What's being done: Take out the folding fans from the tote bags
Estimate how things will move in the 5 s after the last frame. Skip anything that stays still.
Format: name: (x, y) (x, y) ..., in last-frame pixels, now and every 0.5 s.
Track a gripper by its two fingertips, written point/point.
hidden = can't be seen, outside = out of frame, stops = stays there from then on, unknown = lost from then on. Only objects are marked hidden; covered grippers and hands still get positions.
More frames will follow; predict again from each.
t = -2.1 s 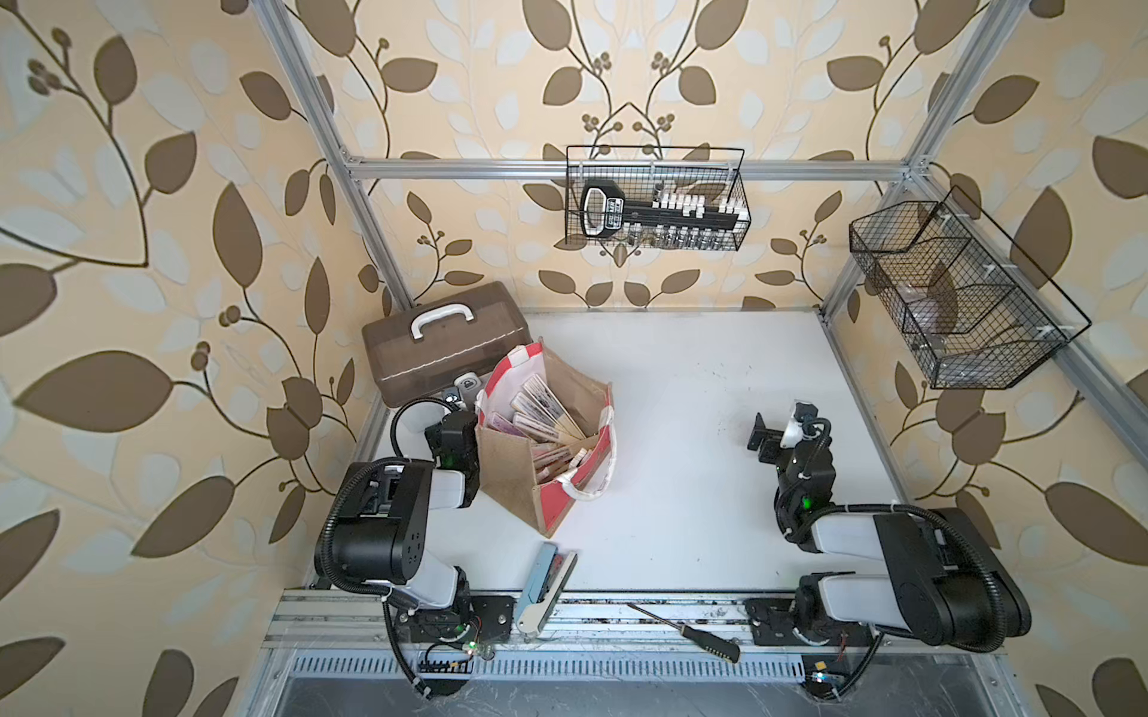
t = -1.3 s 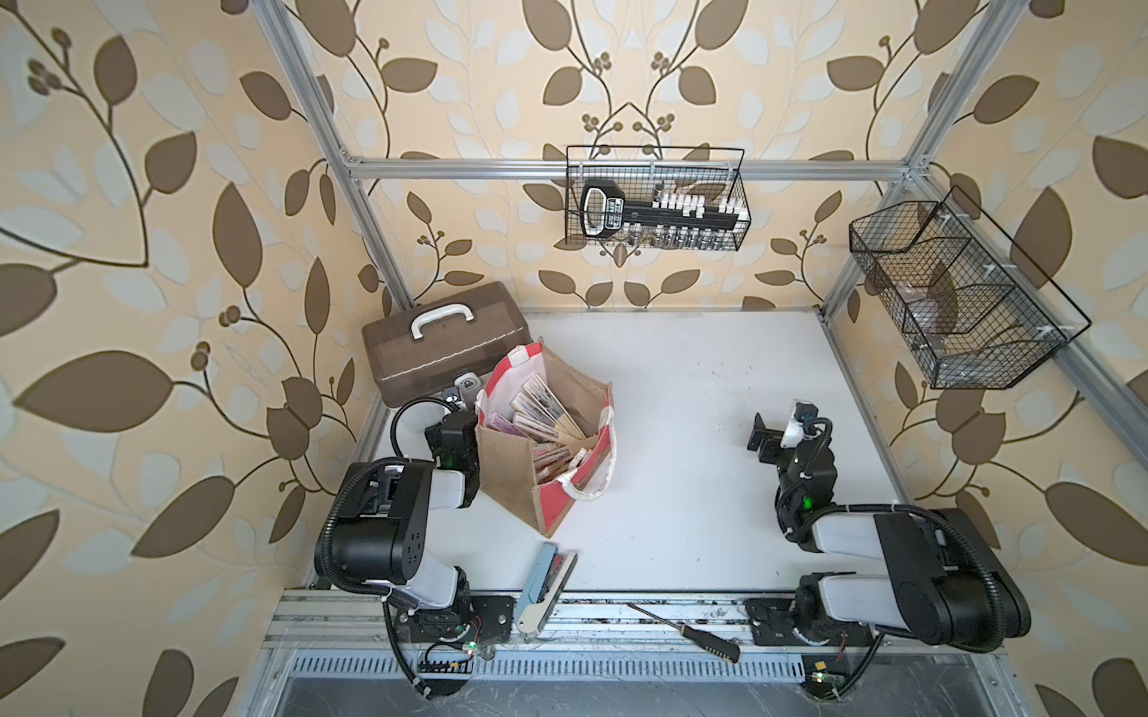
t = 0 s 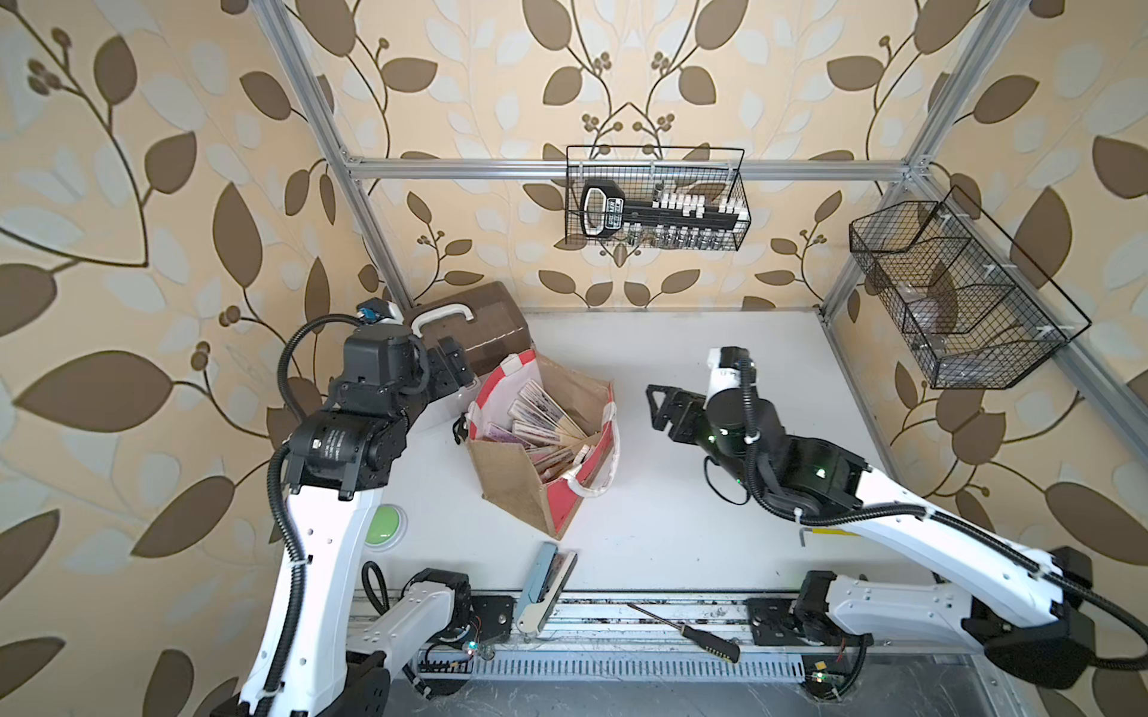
robot's left gripper: (411, 371)/(463, 349) (447, 394)/(495, 382) (463, 395)/(505, 387) (488, 388)/(502, 385) (506, 358)/(507, 358) (542, 387)/(543, 387) (560, 389)/(561, 389) stops
robot's right gripper: (649, 390)/(689, 399) (582, 421)/(621, 427) (587, 435)/(597, 437) (595, 437)/(598, 438) (601, 431)/(618, 435) (642, 421)/(669, 427) (608, 452)/(631, 444) (568, 450)/(590, 423) (549, 455)/(569, 420) (541, 446)/(561, 410) (543, 439)/(563, 409)

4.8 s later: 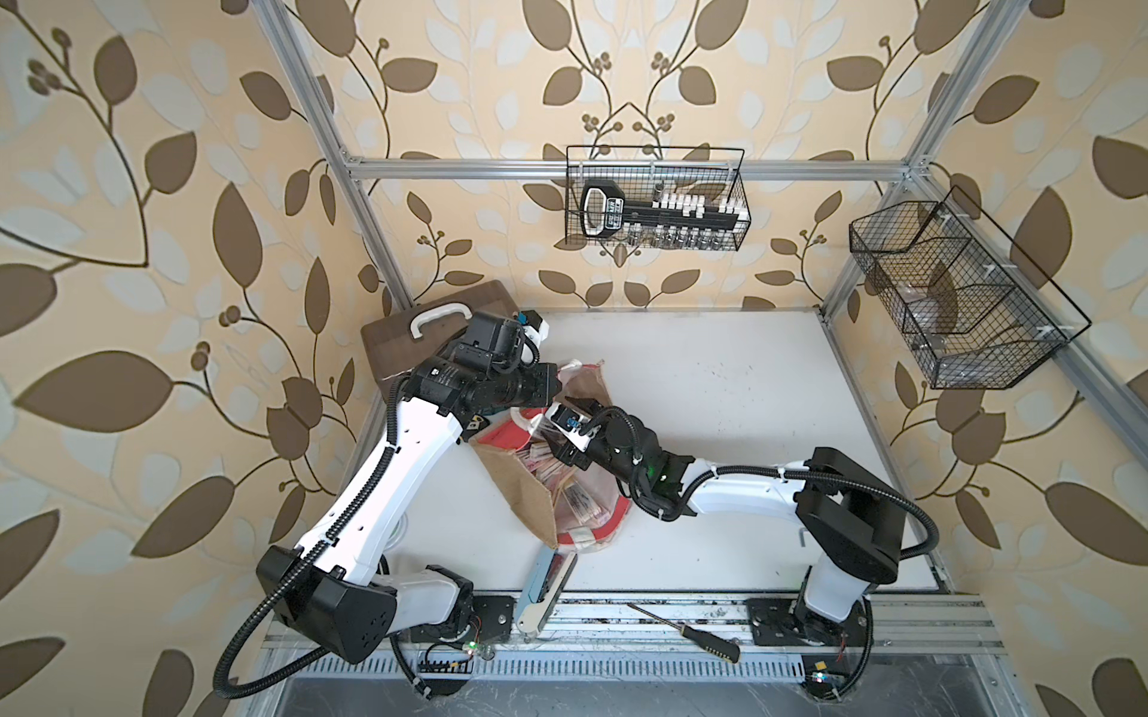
grey folding fan with pink tassel: (547, 445) (546, 446) (545, 446) (545, 446) (545, 446) (545, 445) (548, 443) (557, 443) (573, 441) (606, 428) (714, 391)
robot's right gripper: (543, 433)/(564, 401) (541, 433)/(559, 408) (541, 430)/(560, 403) (538, 432)/(552, 408) (538, 432)/(548, 413) (541, 430)/(550, 415) (550, 428)/(558, 413) (566, 434)/(574, 420) (582, 432)/(591, 416) (616, 420)/(627, 404) (711, 384)/(724, 368)

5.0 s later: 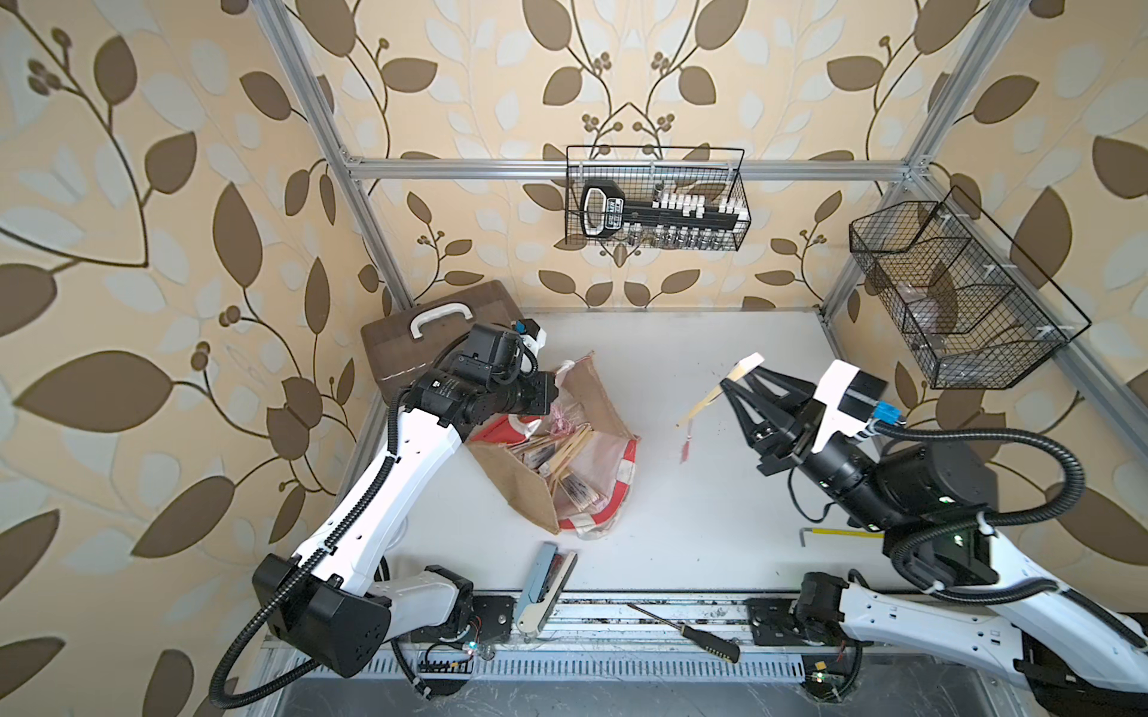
grey folding fan with pink tassel: (721, 389) (732, 381) (672, 387) (623, 369) (620, 376) stops
robot's right gripper: (720, 381)/(733, 366) (738, 353)/(753, 347) (667, 359)/(676, 359) (623, 327)/(632, 328) (630, 345)/(638, 348) (638, 344)/(651, 347) (646, 381)/(665, 374) (644, 455)/(659, 432) (595, 466)/(603, 446) (580, 476)/(583, 454) (557, 475)/(556, 456)

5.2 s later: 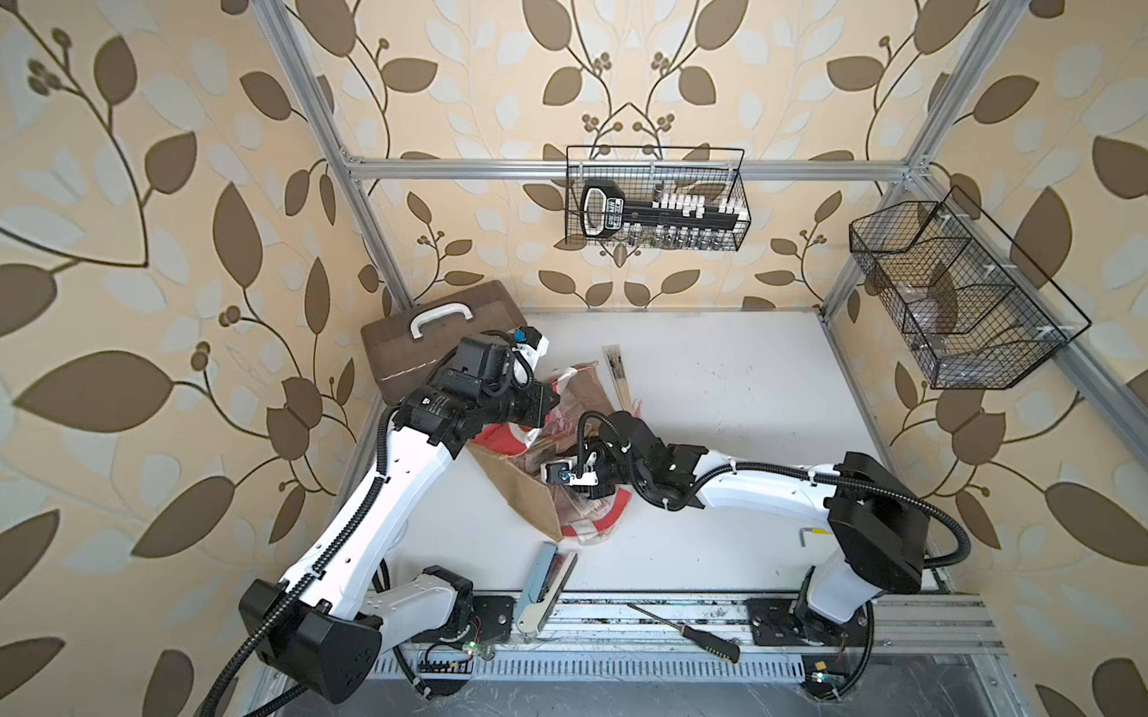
robot's right gripper: (559, 477)/(558, 457) (556, 465)/(557, 450) (554, 480)/(553, 463) (547, 480)/(546, 464) (550, 469)/(550, 453) (551, 472)/(551, 464) (555, 465)/(555, 463) (565, 461)/(566, 460) (566, 461)/(566, 460) (570, 458)/(570, 457) (584, 451)/(584, 450)

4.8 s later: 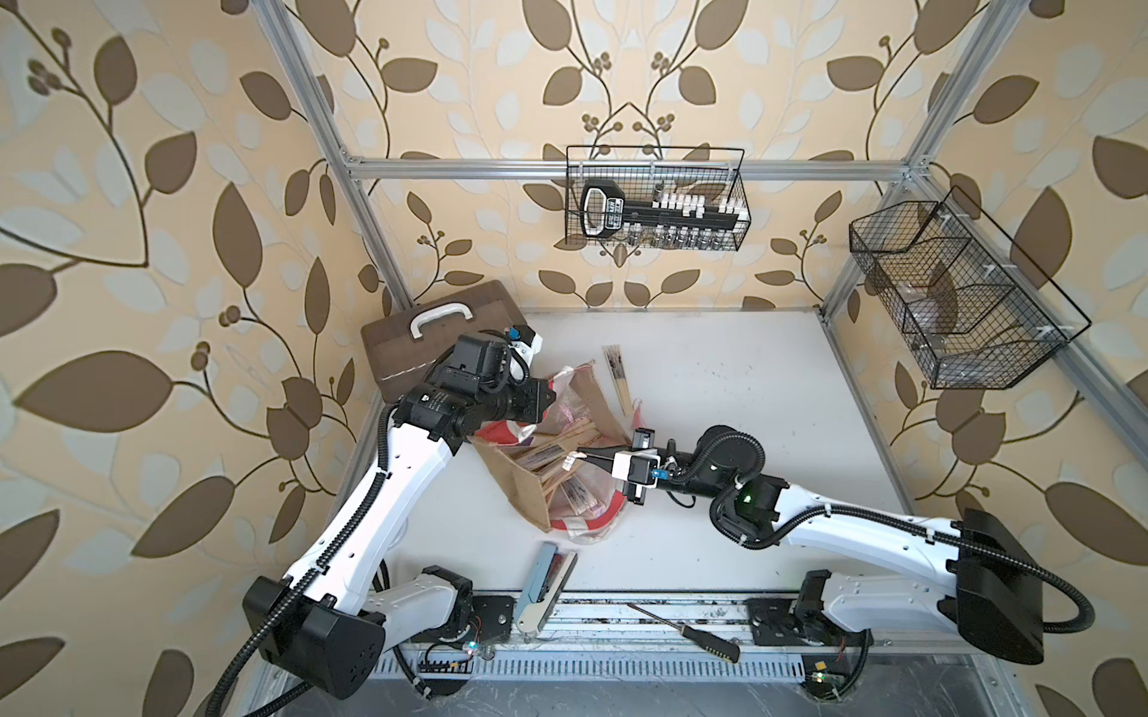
pale folding fan with pink tassel: (554, 479) (574, 455) (672, 375) (718, 347) (686, 386) (661, 385) (650, 380) stops
robot's right gripper: (577, 456)/(577, 455) (604, 425)/(604, 424) (687, 355)/(688, 354) (750, 314)/(751, 313) (691, 356)/(692, 356) (662, 348)/(662, 348) (651, 349)/(652, 349) (646, 353)/(647, 353) (644, 348)/(649, 349) (647, 350)/(655, 352) (641, 369)/(653, 366)

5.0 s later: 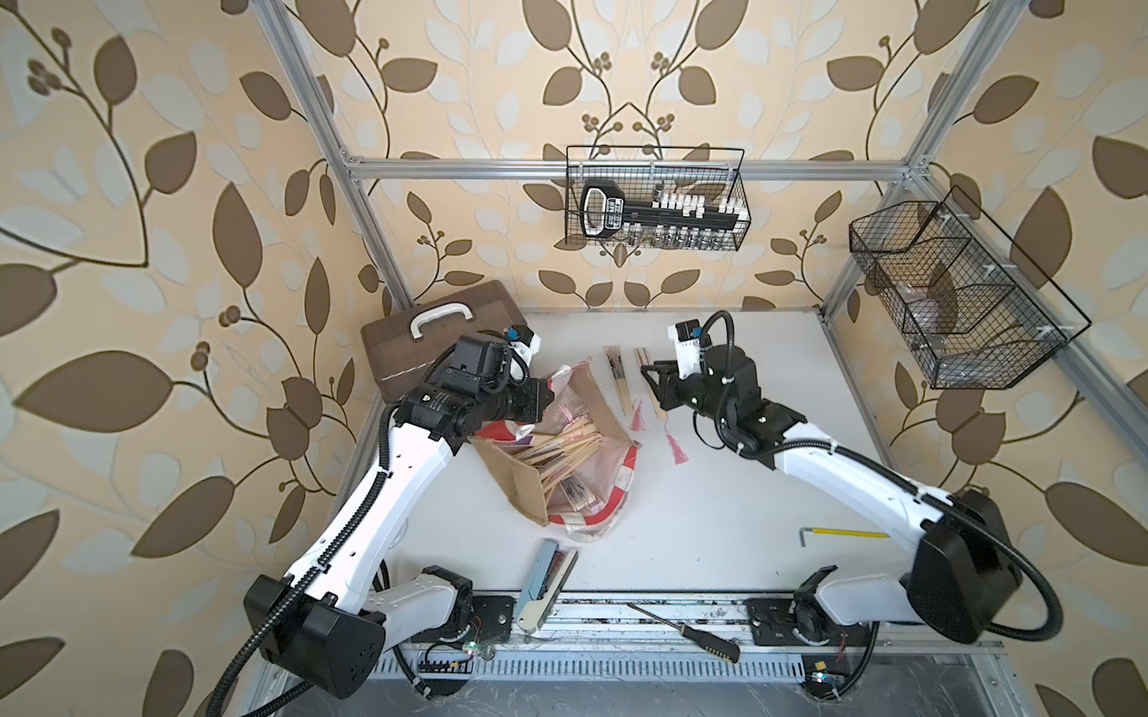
robot's right gripper: (641, 369)/(653, 366) (646, 424)/(659, 409) (589, 482)/(593, 459) (570, 497)/(570, 472) (547, 493)/(546, 471) (538, 484)/(538, 469) (534, 471)/(535, 456) (533, 474)/(534, 459) (536, 472)/(536, 460) (550, 471)/(551, 454) (544, 466)/(545, 451)

